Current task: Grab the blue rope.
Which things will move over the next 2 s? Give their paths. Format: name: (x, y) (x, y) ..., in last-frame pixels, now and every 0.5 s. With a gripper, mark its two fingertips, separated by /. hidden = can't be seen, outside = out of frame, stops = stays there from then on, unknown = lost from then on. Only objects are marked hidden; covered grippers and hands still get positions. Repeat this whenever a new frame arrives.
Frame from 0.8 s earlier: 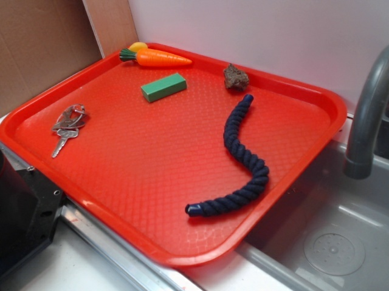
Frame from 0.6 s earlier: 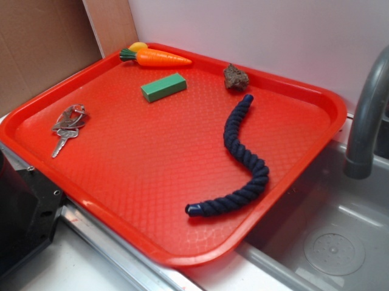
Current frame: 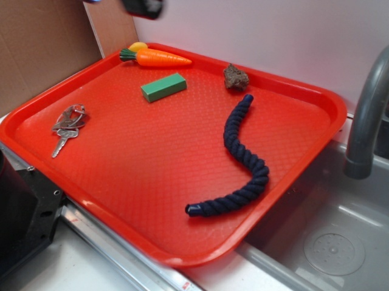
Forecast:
robot's right gripper: outside/(137, 11) (180, 69)/(224, 73) (211, 113)/(253, 118) (231, 118)/(262, 123) (214, 116)/(230, 118)

